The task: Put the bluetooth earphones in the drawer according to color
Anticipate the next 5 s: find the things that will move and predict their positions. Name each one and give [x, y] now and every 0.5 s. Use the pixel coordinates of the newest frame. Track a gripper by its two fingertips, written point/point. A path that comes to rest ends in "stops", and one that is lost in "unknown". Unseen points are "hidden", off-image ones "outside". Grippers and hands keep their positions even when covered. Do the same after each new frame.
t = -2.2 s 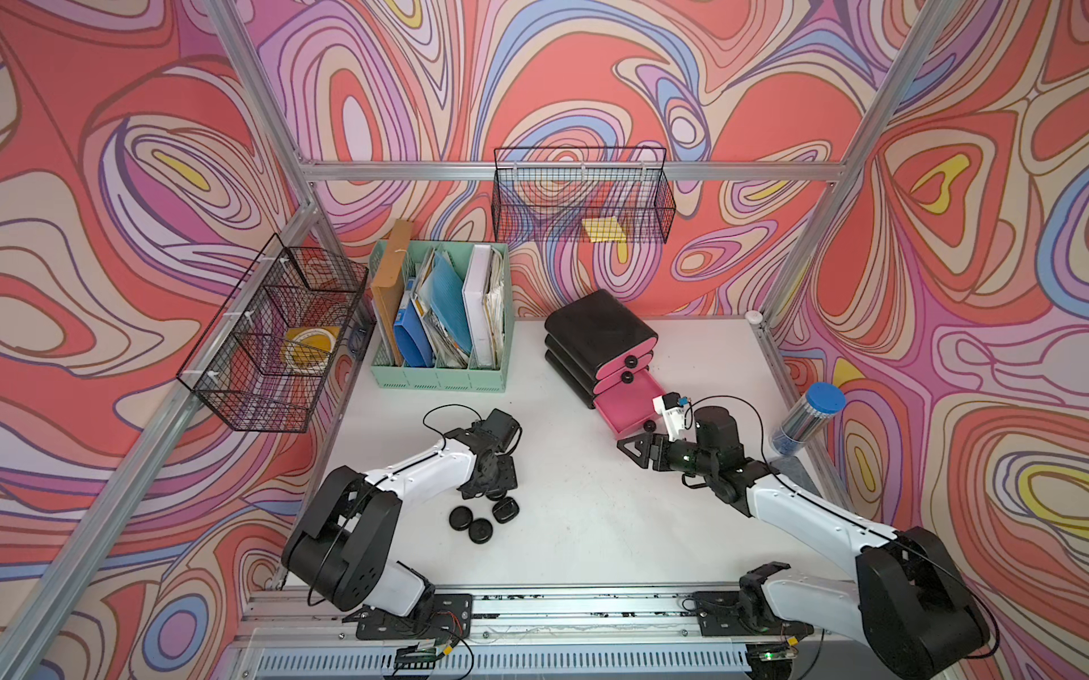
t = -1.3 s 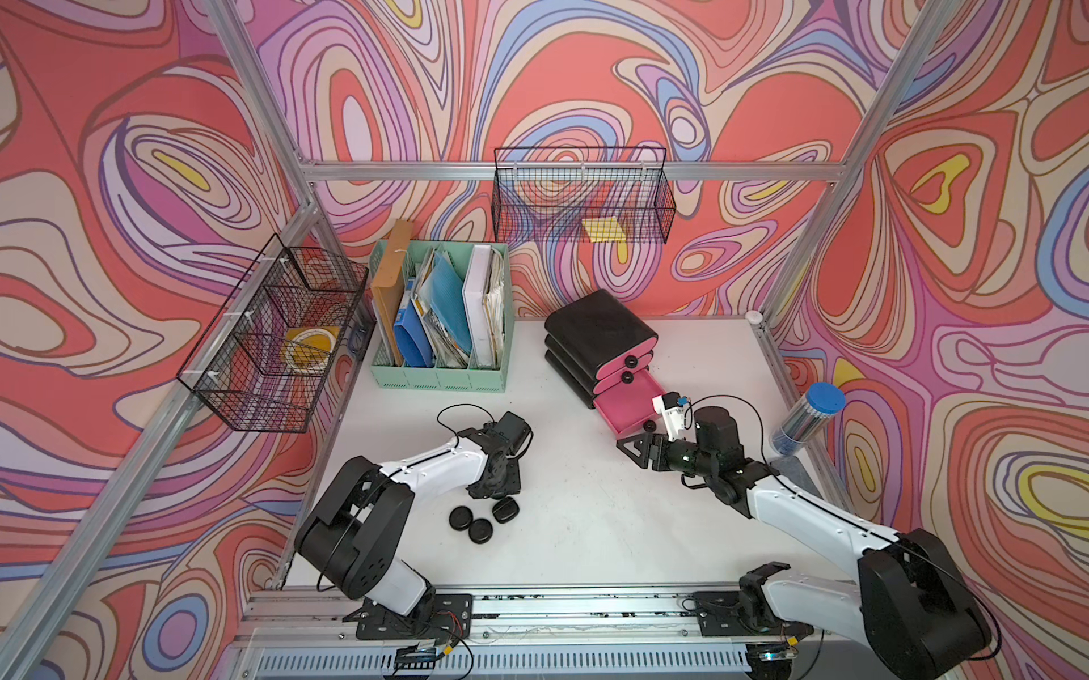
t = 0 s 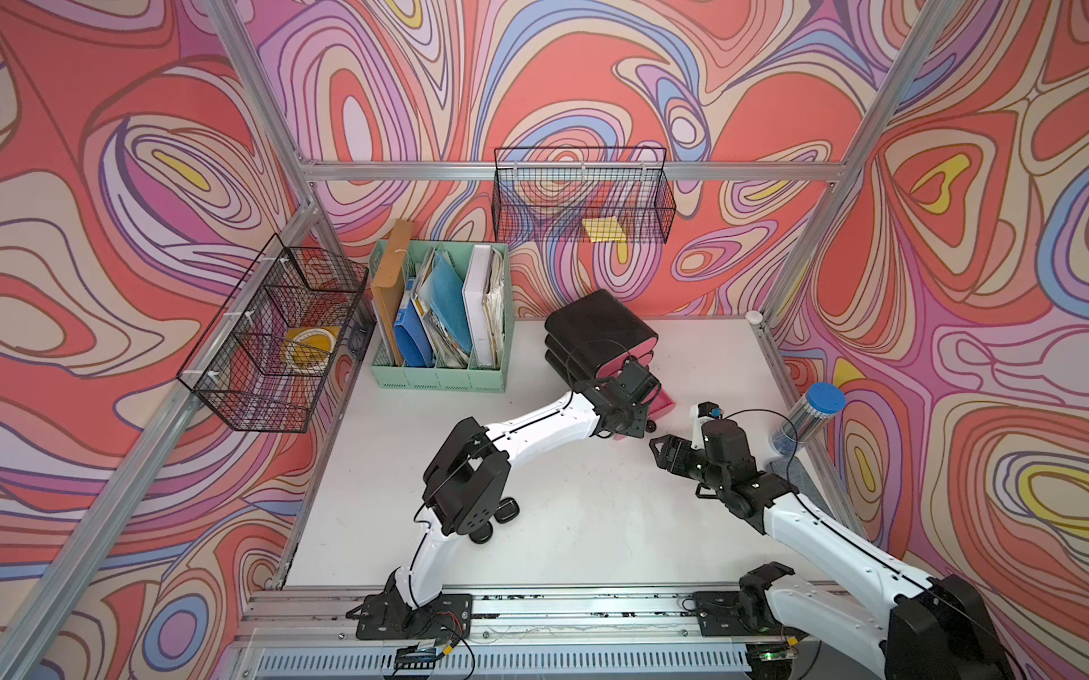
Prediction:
robot's left gripper: [619, 418]/[641, 422] [623, 397]/[644, 402] [612, 400]/[648, 411] [559, 418]/[602, 429] [483, 453]/[525, 449] [461, 467]/[503, 455] [451, 467]/[492, 453] [448, 469]/[489, 453] [445, 470]/[486, 454] [439, 492]/[479, 472] [433, 522]/[473, 498]
robot's right gripper: [652, 443]/[678, 451] [652, 448]/[677, 457] [646, 448]/[673, 457] [626, 449]/[649, 452] [575, 487]/[597, 475] [535, 517]/[557, 486] [493, 542]/[514, 500] [475, 530]/[493, 498] [494, 518]/[509, 497] [514, 509]/[530, 489] [549, 443]/[569, 430]

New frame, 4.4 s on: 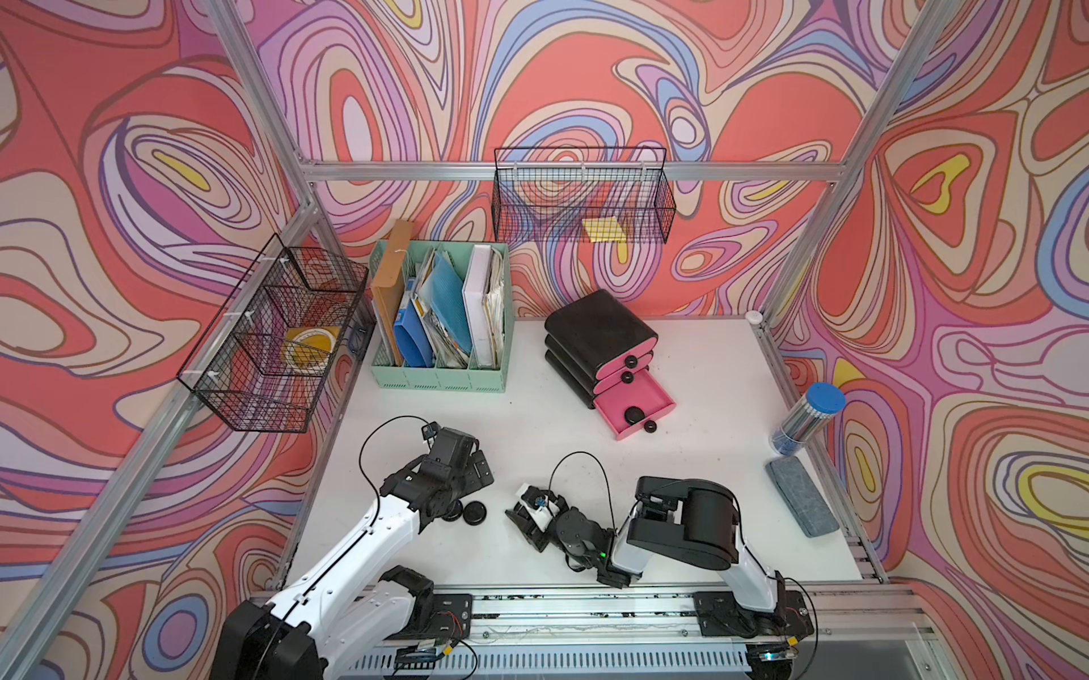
robot's left gripper: [441, 486]/[482, 467] [431, 519]/[472, 495] [452, 516]/[487, 495] [485, 502]/[515, 485] [510, 492]/[542, 480] [477, 507]/[514, 494] [449, 504]/[486, 489] [454, 494]/[481, 483] [463, 490]/[484, 481] [497, 475]/[519, 469] [583, 423]/[605, 421]
robot's right gripper: [508, 512]/[525, 492] [538, 454]/[558, 439] [591, 415]/[612, 407] [621, 394]/[642, 392] [623, 390]/[651, 388] [618, 397]/[649, 393] [608, 422]/[639, 414] [609, 421]/[640, 411] [611, 422]/[642, 412] [618, 421]/[651, 413] [645, 428]/[684, 431]

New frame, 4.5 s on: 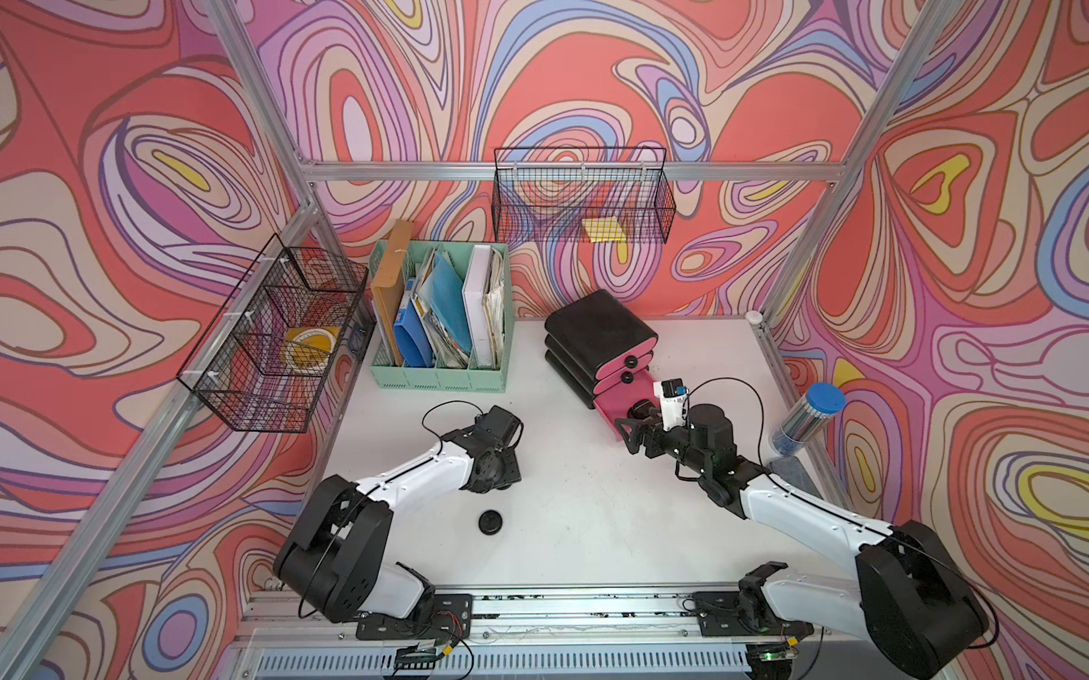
robot's left gripper: [492, 479]/[514, 472] [578, 425]/[600, 424] [612, 411]/[634, 410] [608, 410]/[648, 410] [573, 420]/[616, 420] [501, 439]/[542, 430] [476, 440]/[516, 427] [469, 442]/[508, 428] stops
robot's right gripper: [617, 421]/[650, 412] [644, 427]/[683, 430] [653, 432]/[692, 437] [653, 434]/[692, 439] [637, 441]/[672, 441] [593, 466]/[622, 451] [541, 504]/[564, 472] [505, 537]/[521, 495] [485, 535]/[495, 499] [477, 532]/[484, 504] [477, 526]/[482, 510]

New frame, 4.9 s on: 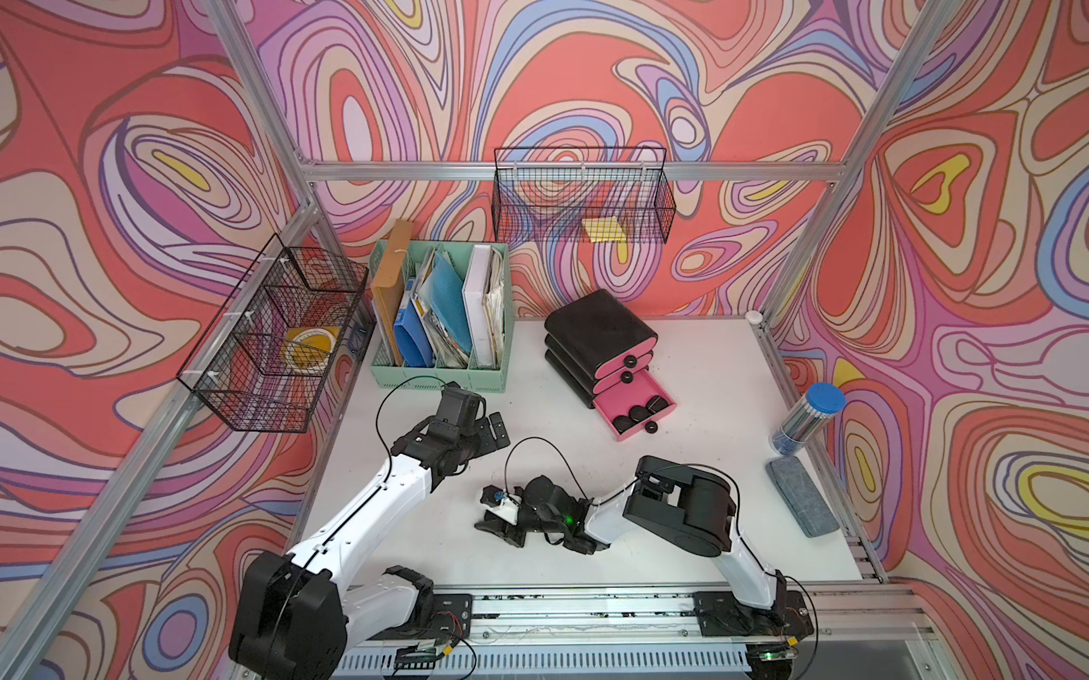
pink drawer with black knob: [631, 403] [631, 403] [631, 403] [631, 403] [631, 403] [631, 403] [631, 403] [631, 403] [631, 403] [622, 391] [611, 377]
robot's left gripper: [463, 444]/[503, 429] [461, 444]/[501, 428] [462, 444]/[502, 429] [471, 443]/[510, 428] [480, 428]/[518, 414] [517, 379]/[556, 369] [541, 338]/[581, 331] [548, 336]/[587, 333] stops
robot's right gripper: [477, 527]/[482, 508] [502, 514]/[508, 500] [546, 462]/[555, 450] [594, 416]/[606, 410] [614, 388]/[631, 384] [610, 393]/[641, 386] [637, 397]/[662, 400] [674, 416]/[680, 419] [666, 423]/[667, 424] [644, 408]/[645, 409] [629, 393]/[630, 394]

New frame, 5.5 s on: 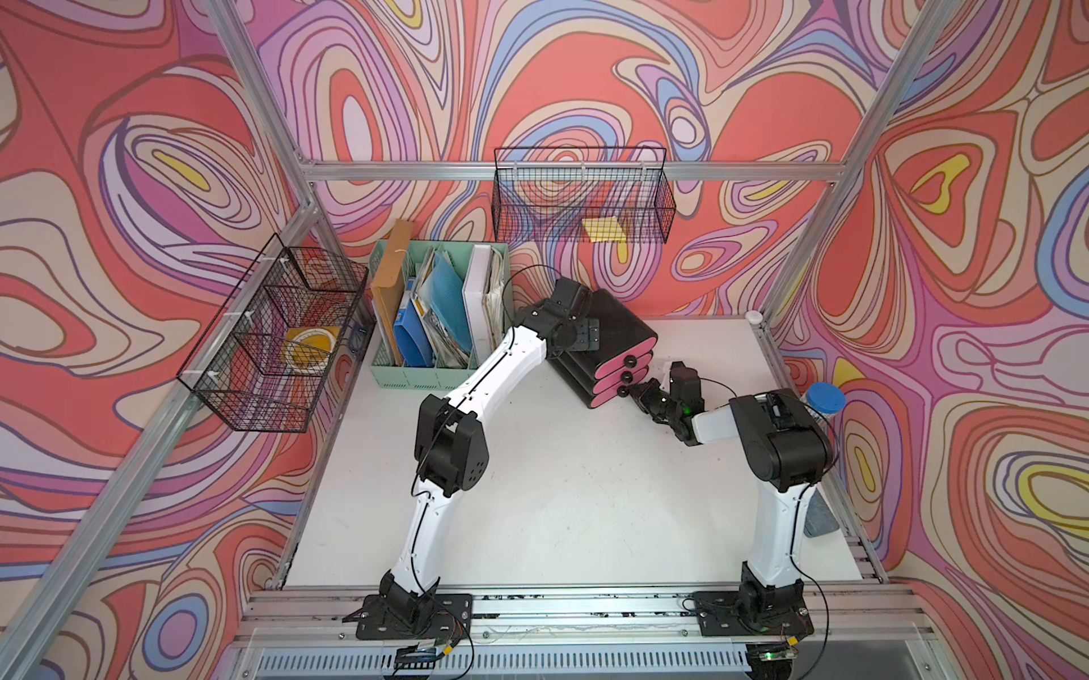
black cabinet with pink drawers: [601, 347] [601, 347] [601, 347] [601, 347] [601, 357] [589, 377] [585, 402] [584, 415] stops
pink drawer with black knob: [609, 374] [609, 374] [609, 374] [609, 374] [604, 386] [589, 408] [585, 434] [584, 447] stops
robot's left gripper: [554, 338]/[594, 337] [546, 332]/[587, 330] [543, 337]/[581, 328] [547, 345]/[582, 332] [559, 355]/[589, 341] [550, 388]/[581, 376] [539, 426]/[572, 416] [500, 424]/[541, 418] [450, 420]/[496, 417] [408, 417]/[451, 408] [412, 416]/[453, 411]
robot's right gripper: [628, 389]/[628, 390] [649, 360]/[659, 367] [635, 308]/[664, 322] [628, 313]/[643, 324] [628, 341]/[639, 352] [616, 373]/[629, 382] [612, 411]/[628, 417] [633, 396]/[666, 401] [648, 382]/[690, 380] [683, 379]/[724, 385] [689, 392]/[731, 395]

